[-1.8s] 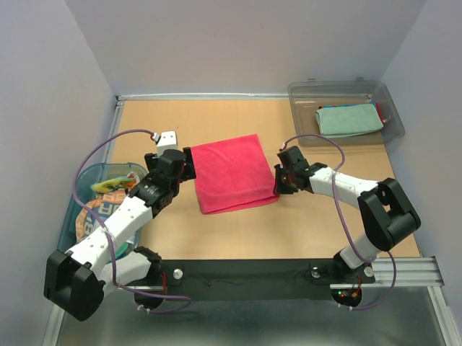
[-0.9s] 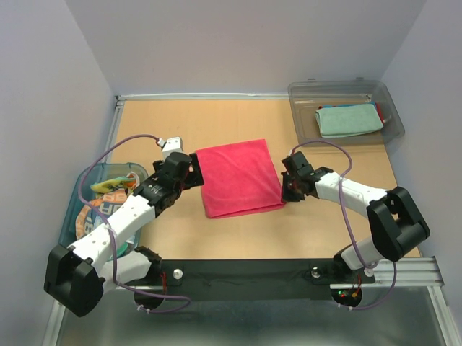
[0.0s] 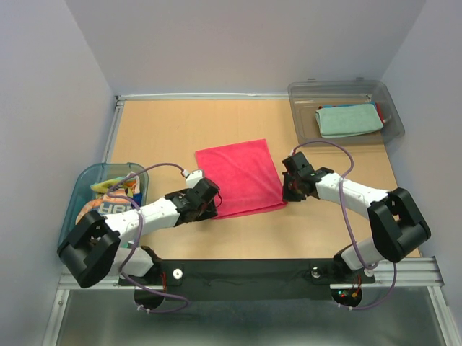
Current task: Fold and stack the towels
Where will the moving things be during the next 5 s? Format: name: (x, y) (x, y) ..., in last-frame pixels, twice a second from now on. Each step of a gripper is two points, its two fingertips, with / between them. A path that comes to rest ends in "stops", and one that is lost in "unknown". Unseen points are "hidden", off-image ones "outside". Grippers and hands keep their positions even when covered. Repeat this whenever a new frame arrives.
pink towel: (240, 178) (240, 178) (245, 185) (245, 185) (244, 187) (244, 190) stops
robot's left gripper: (205, 214)/(214, 211) (212, 213)/(212, 213) (209, 215)/(209, 215) (209, 216)/(209, 216) (208, 218)/(208, 218) (205, 221)/(205, 221) (195, 223)/(213, 218) (211, 184)/(227, 181) (213, 180)/(221, 178) (198, 172)/(219, 170) (185, 164)/(208, 168)
robot's right gripper: (285, 199)/(285, 199) (285, 195)/(285, 195) (289, 211)/(290, 211) (285, 207)/(293, 208) (274, 210)/(279, 211) (279, 219)/(283, 221) (273, 196)/(280, 197) (268, 162)/(274, 162) (268, 157)/(273, 157) (275, 155)/(283, 153) (272, 148)/(280, 143)

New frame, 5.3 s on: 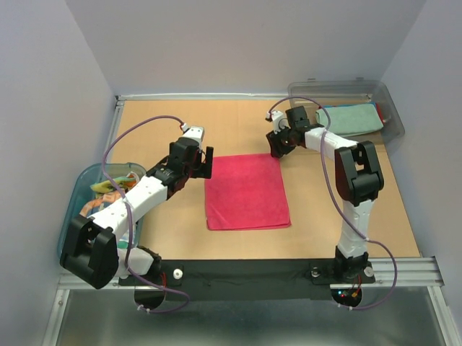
robot's left gripper: (185, 164)/(208, 167) (186, 161)/(209, 166) (190, 147)/(209, 152) (206, 154)/(217, 159) (205, 156)/(213, 160) (208, 157)/(211, 159) (210, 159)/(210, 159) (209, 152)/(209, 152) (206, 151)/(206, 151) (205, 165)/(205, 165) (206, 187)/(206, 187)
robot's right gripper: (271, 155)/(278, 150) (272, 155)/(275, 153) (274, 154)/(274, 154) (274, 154)/(274, 154) (274, 154)/(274, 154) (275, 155)/(275, 155) (275, 155)/(275, 155) (279, 151)/(279, 151) (282, 144)/(282, 144) (284, 164)/(284, 164) (283, 180)/(283, 180)

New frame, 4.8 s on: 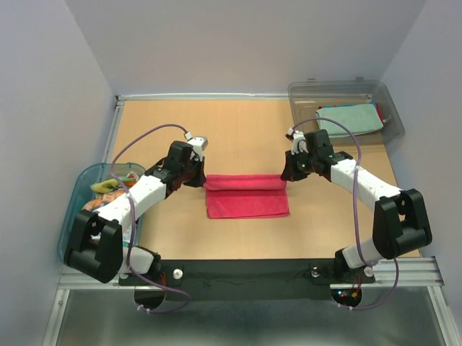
robot's left gripper: (204, 179)/(204, 179) (206, 188)/(206, 188) (207, 195)/(207, 195) (207, 195)/(207, 195) (207, 194)/(207, 194) (199, 206)/(215, 206) (209, 193)/(223, 192) (213, 216)/(219, 215) (206, 213)/(214, 211) (205, 215)/(212, 213) (210, 205)/(228, 204)
robot's right gripper: (283, 177)/(283, 177) (284, 181)/(284, 181) (284, 190)/(284, 190) (285, 193)/(285, 193) (287, 188)/(287, 188) (285, 200)/(292, 201) (277, 186)/(283, 186) (281, 216)/(286, 217) (283, 197)/(289, 199) (272, 186)/(276, 187) (286, 170)/(306, 173)

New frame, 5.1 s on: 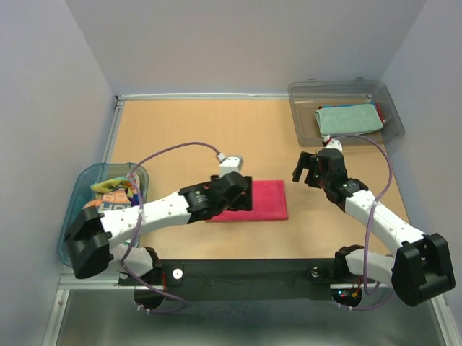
pink towel: (246, 200) (246, 200) (246, 200) (246, 200) (246, 200) (246, 200) (246, 200) (247, 196) (267, 156) (291, 119) (321, 111)
robot's left gripper: (231, 199)/(252, 201) (274, 207)/(291, 220) (279, 209)/(292, 223) (283, 213)/(287, 218) (280, 211)/(280, 211) (284, 207)/(284, 207) (285, 207)/(285, 207) (279, 200)/(290, 208) (209, 156)/(234, 160) (179, 166)/(204, 168) (174, 164)/(198, 165)
robot's right gripper: (295, 172)/(318, 176) (311, 180)/(332, 190) (307, 184)/(328, 194) (305, 183)/(325, 192) (292, 186)/(308, 196) (278, 187)/(288, 199) (269, 192)/(275, 200) (271, 191)/(271, 191) (281, 142)/(281, 142) (310, 105)/(311, 105) (350, 101)/(350, 101)

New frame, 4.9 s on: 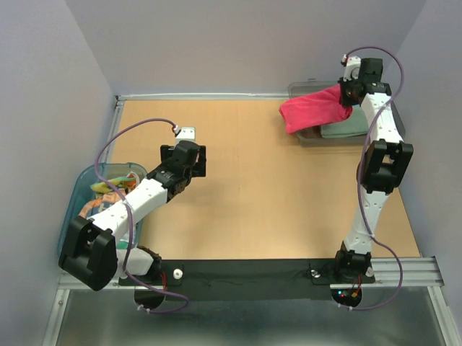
pink towel: (315, 110) (335, 114) (334, 111) (335, 112) (336, 117) (339, 119) (345, 120) stops
robot's left gripper: (174, 164)/(198, 165) (175, 167)/(198, 168) (175, 167)/(198, 168) (175, 167)/(198, 168) (175, 167)/(198, 168) (175, 167)/(198, 169) (175, 167)/(199, 169) (168, 162)/(193, 160) (124, 176)/(144, 162) (99, 208)/(107, 190) (105, 210)/(106, 208)
robot's right gripper: (343, 101)/(343, 101) (357, 98)/(357, 98) (353, 93)/(353, 93) (360, 93)/(360, 93) (364, 105)/(364, 105) (370, 114)/(370, 114) (375, 114)/(388, 116) (362, 97)/(385, 103) (282, 149)/(303, 149) (278, 161)/(297, 159) (278, 165)/(297, 162)

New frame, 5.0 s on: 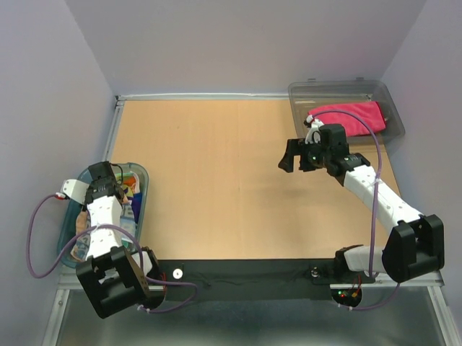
blue and orange lettered towel: (105, 223) (112, 212) (138, 175) (161, 163) (264, 194) (284, 202) stops
robot's left gripper: (105, 210)/(106, 208) (118, 175)/(118, 175) (132, 133)/(132, 133) (176, 102)/(176, 102) (259, 190)/(271, 196) (247, 183)/(270, 189) (250, 162)/(267, 168) (250, 152)/(266, 157) (250, 157)/(264, 161) (254, 158)/(265, 160) (258, 159)/(262, 160)
robot's right gripper: (278, 165)/(297, 162) (279, 165)/(298, 162) (280, 163)/(299, 161) (283, 160)/(304, 158) (310, 146)/(335, 148) (305, 165)/(325, 168) (318, 177)/(329, 180) (317, 170)/(324, 172) (316, 169)/(325, 172) (315, 163)/(326, 165) (315, 165)/(322, 167)

